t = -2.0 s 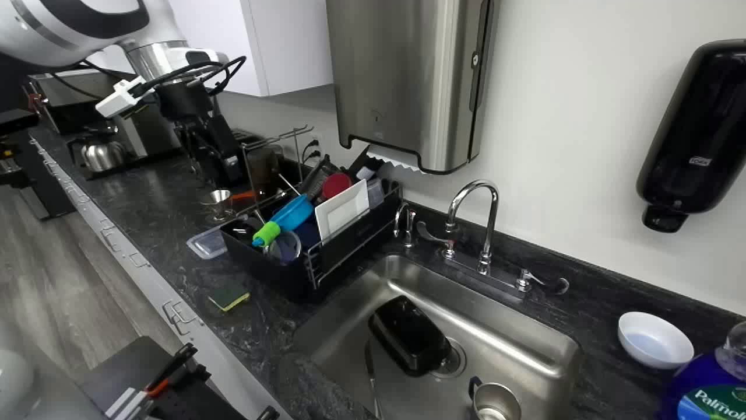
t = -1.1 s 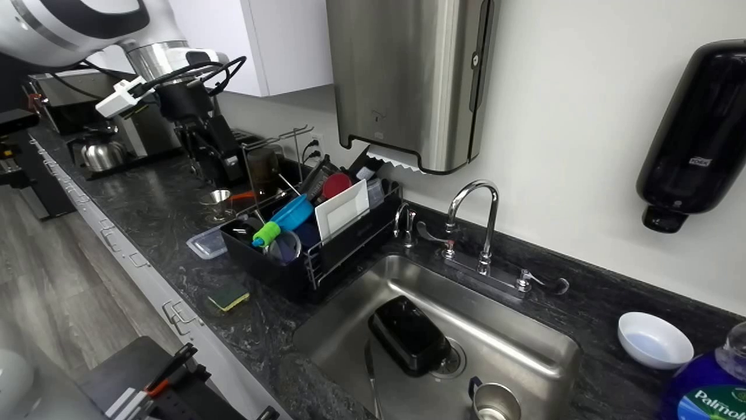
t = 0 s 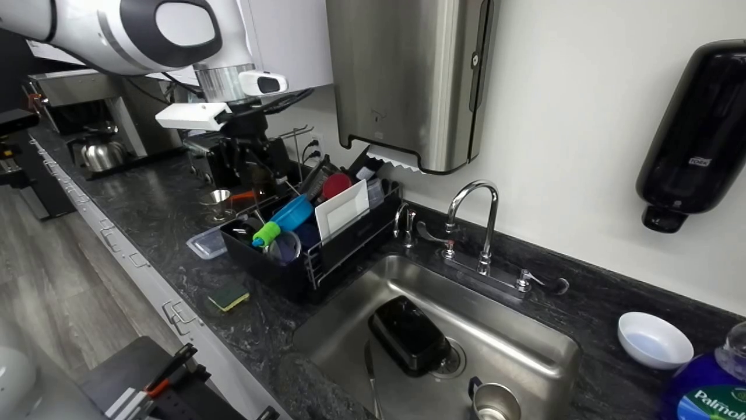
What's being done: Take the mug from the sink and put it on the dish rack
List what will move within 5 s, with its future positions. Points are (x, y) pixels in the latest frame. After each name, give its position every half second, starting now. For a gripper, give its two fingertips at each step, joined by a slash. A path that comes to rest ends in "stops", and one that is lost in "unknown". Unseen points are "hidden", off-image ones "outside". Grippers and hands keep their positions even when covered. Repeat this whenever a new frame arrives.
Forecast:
gripper: (281, 194)/(250, 188) (321, 198)/(288, 191) (371, 203)/(336, 196) (413, 214)/(373, 206) (436, 222)/(395, 212) (432, 224)/(392, 214) (417, 227)/(376, 216) (456, 238)/(407, 226) (502, 267)/(448, 256) (537, 310)/(481, 298) (541, 313)/(485, 301)

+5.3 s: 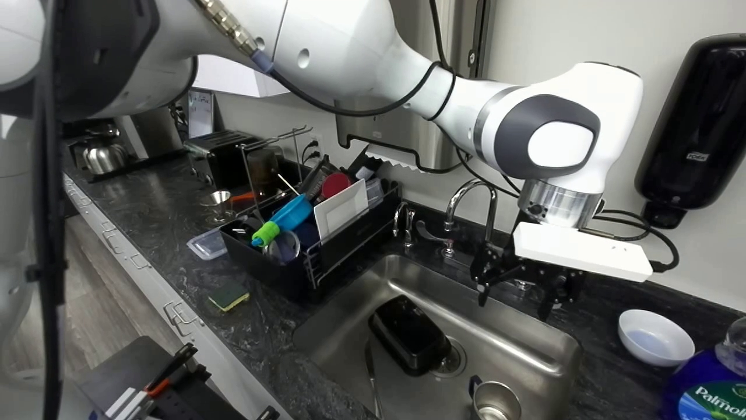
gripper: (537, 315)/(483, 303) (528, 360)/(476, 347) (531, 411)/(479, 404) outside (488, 415)/outside (470, 409)/outside (463, 405)/outside (468, 391)/(432, 410) (485, 389)/(450, 411) (496, 395)/(462, 419) (502, 406)/outside

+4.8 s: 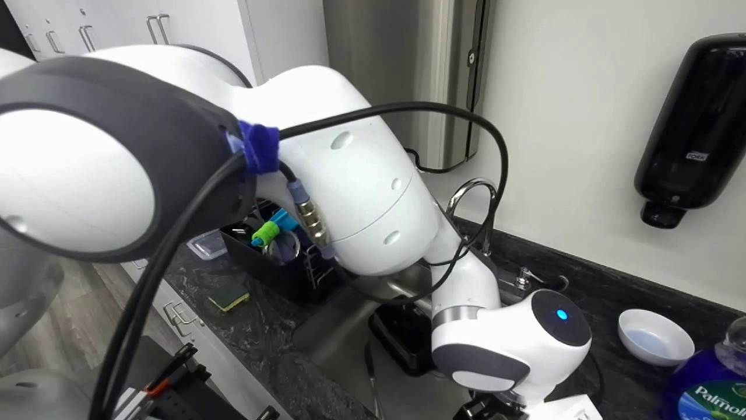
blue metal mug: (494, 405) hidden hidden hidden hidden hidden hidden hidden (464, 372) (423, 357) (387, 327)
gripper: (500, 402)/outside (503, 410)/outside (501, 416)/outside (493, 419)/outside outside outside (490, 416)/(488, 418) (475, 388)/(472, 389) (434, 372)/(431, 373) (388, 355)/(384, 355) (354, 317)/(351, 316)

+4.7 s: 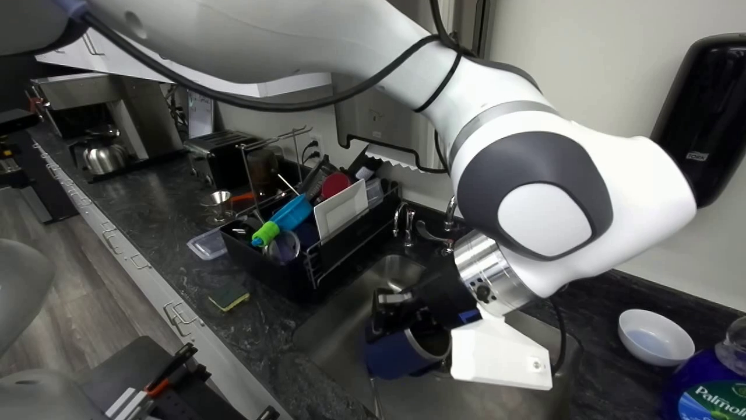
blue metal mug: (407, 346) (370, 309) (351, 274) (343, 275) (337, 281) (336, 282) (336, 282) (336, 282) (335, 280) (326, 255) (297, 221)
gripper: (373, 336)/(369, 335) (339, 299)/(335, 298) (328, 260)/(325, 259) (312, 271)/(308, 270) (312, 273)/(309, 272) (311, 273)/(308, 272) (311, 273)/(308, 272) (311, 273)/(308, 272) (311, 272)/(308, 271) (305, 247)/(302, 247) (283, 220)/(280, 220)

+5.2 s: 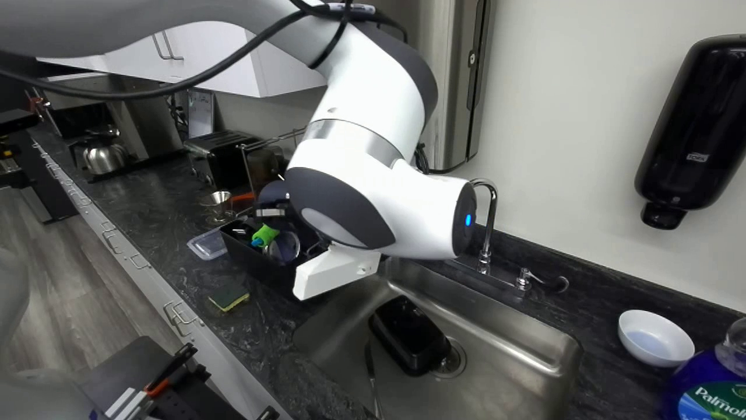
blue metal mug: (286, 208) (265, 196) (244, 184) (233, 178) (224, 176) (214, 169) (213, 167) (215, 166) (217, 165) (225, 163) (235, 164)
gripper: (266, 207)/(263, 207) (239, 194)/(236, 195) (224, 198)/(221, 199) (213, 191)/(210, 191) (205, 183)/(202, 184) (196, 177)/(193, 178) (194, 178)/(191, 178) (201, 180)/(198, 180) (203, 179)/(200, 179) (211, 176)/(208, 177) (219, 178)/(217, 178)

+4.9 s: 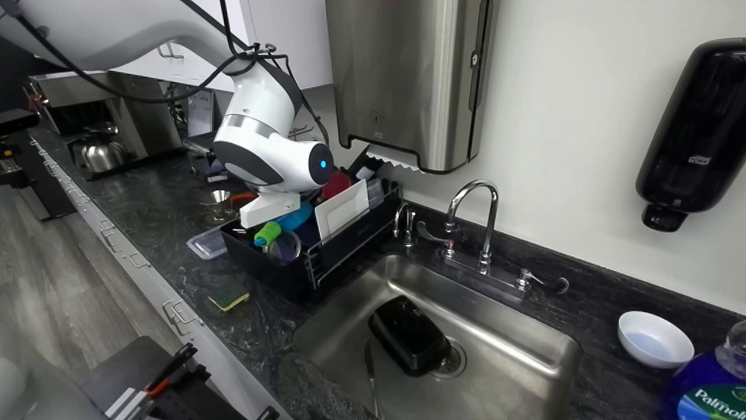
blue metal mug: (233, 163) (238, 166) (242, 168) (246, 173) (252, 177) (255, 176) stops
gripper: (217, 177)/(215, 178) (222, 178)/(220, 178) (225, 178)/(222, 179) (226, 178)/(222, 179) (237, 175)/(214, 180) (249, 172)/(215, 180) (268, 169)/(233, 177) (286, 169)/(252, 177) (312, 162)/(277, 172) (331, 157)/(291, 167) (331, 162)/(283, 169)

